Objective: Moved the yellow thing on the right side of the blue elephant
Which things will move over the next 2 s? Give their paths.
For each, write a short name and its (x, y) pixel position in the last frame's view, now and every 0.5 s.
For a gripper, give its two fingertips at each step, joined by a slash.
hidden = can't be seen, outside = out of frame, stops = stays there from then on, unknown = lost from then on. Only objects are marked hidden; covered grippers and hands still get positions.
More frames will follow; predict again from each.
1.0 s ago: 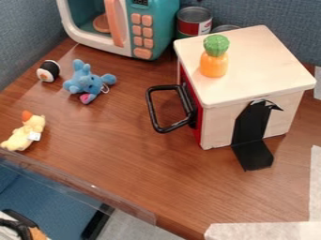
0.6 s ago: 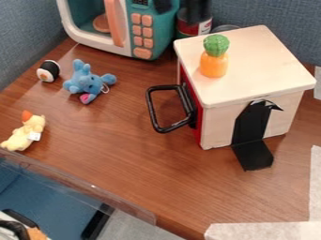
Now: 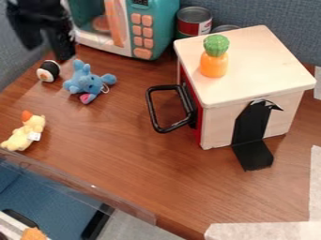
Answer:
yellow plush duck: (25, 133) (25, 133) (25, 133) (23, 130) (55, 119)
black robot gripper: (32, 48)/(64, 61) (1, 89)/(30, 101) (5, 121)/(36, 129) (12, 132)/(33, 139) (48, 119)/(62, 127)

